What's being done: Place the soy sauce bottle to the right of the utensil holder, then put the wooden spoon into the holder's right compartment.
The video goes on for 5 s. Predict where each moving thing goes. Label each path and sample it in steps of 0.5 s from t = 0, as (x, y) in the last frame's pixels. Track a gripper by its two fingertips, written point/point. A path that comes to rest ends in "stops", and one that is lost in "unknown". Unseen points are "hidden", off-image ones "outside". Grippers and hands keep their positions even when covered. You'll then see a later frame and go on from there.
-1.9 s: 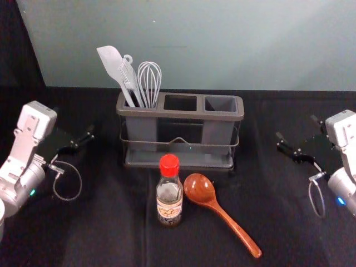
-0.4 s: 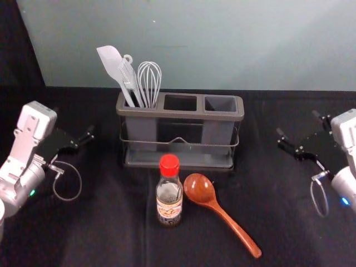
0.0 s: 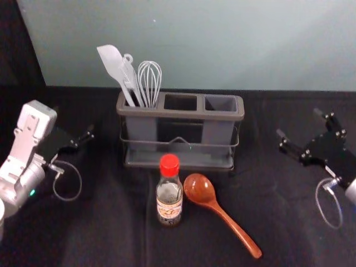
soy sauce bottle with red cap: (170, 192) (170, 192) (170, 192) (170, 192) (170, 192) (170, 192) (170, 192) (169, 192) (182, 189) (198, 185) (229, 173)
robot's right gripper: (279, 134)/(312, 113) (255, 154)/(283, 129) (207, 186)/(228, 155) (179, 207)/(196, 169) (166, 198)/(183, 161) (153, 188)/(170, 152) (152, 185)/(168, 152) (155, 176)/(164, 159) (157, 174)/(164, 161) (175, 167)/(182, 153) (251, 153)/(260, 142)

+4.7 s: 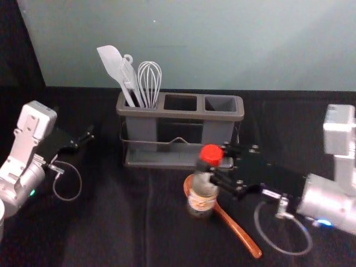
soy sauce bottle with red cap: (205, 183) (245, 166) (286, 149) (270, 135) (264, 130) (259, 133) stops
robot's right gripper: (200, 163)/(208, 149) (272, 146)/(281, 135) (285, 125)/(294, 117) (267, 110)/(277, 103) (261, 105)/(270, 98) (255, 109)/(264, 103) (253, 111)/(265, 102) (248, 115)/(271, 98) (251, 113)/(275, 94) (253, 95)/(280, 70) (215, 122)/(240, 92)

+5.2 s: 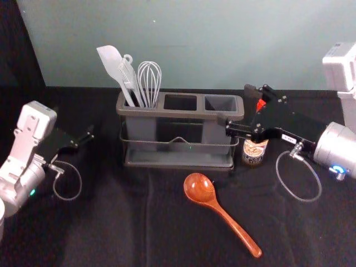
robot's right gripper: (220, 120)/(246, 91) (197, 161)/(220, 134) (186, 201)/(209, 174) (191, 207)/(214, 181) (189, 201)/(212, 176) (184, 197)/(207, 173) (182, 199)/(205, 176) (182, 199)/(205, 176) stops

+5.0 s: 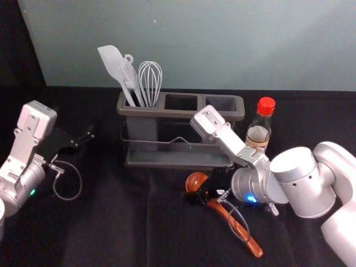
wooden spoon: (219, 209) (218, 198) (216, 175) (218, 143) (217, 98) (215, 51) (213, 47) (214, 48) (219, 63) (224, 79) (222, 98)
robot's right gripper: (184, 198)/(203, 178) (184, 189)/(204, 169) (185, 157)/(207, 135) (186, 130)/(211, 105) (188, 73)/(218, 48) (186, 28)/(216, 6) (185, 13)/outside (184, 26)/(212, 6) (193, 41)/(220, 22) (202, 58)/(229, 37) (204, 78)/(229, 58)

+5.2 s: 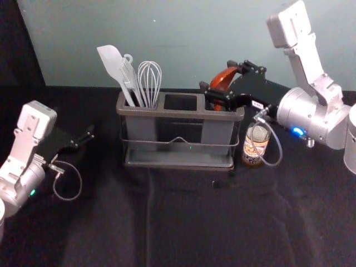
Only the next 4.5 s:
wooden spoon: (220, 106) (218, 113) (217, 113) (224, 118) (229, 119) stops
robot's right gripper: (203, 87)/(228, 67) (202, 97)/(227, 77) (200, 98)/(228, 76) (204, 90)/(234, 66) (232, 85)/(270, 62) (268, 123)/(311, 104) (272, 159)/(310, 144) (265, 166)/(301, 152) stops

